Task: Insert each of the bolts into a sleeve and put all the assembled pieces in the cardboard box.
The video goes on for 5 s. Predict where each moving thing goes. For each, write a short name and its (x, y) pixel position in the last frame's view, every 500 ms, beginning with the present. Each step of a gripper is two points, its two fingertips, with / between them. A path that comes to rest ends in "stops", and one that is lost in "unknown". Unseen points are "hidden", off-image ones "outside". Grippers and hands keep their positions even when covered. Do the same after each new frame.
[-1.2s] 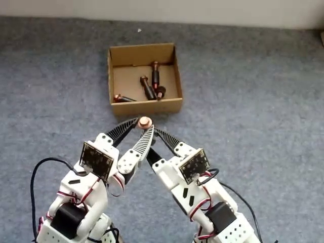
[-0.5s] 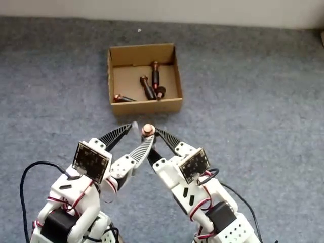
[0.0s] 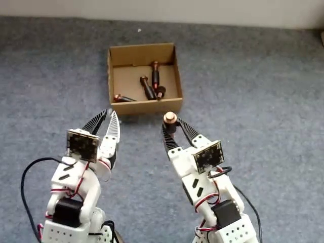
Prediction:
copper-colored bolt: (171, 125) (168, 98) (168, 76) (171, 87) hidden (170, 88) stops
black cylindrical sleeve: (171, 127) (168, 100) (169, 78) (171, 90) hidden (171, 92) stops
left gripper: (107, 110)/(114, 111) (109, 108)/(115, 110) (109, 108)/(115, 110) (109, 108)/(115, 110) (109, 108)/(115, 110) (109, 108)/(115, 110) (99, 116)/(103, 116) (87, 126)/(91, 127) (89, 139)/(93, 140) (92, 152)/(96, 153) (95, 162)/(98, 163)
right gripper: (163, 124)/(178, 118) (158, 97)/(175, 92) (161, 76)/(175, 74) (163, 87)/(178, 84) (169, 73)/(173, 72) (178, 100)/(182, 99) (184, 117)/(187, 116) (184, 134)/(187, 133) (185, 148)/(188, 147) (186, 163)/(189, 162) (186, 175)/(190, 173)

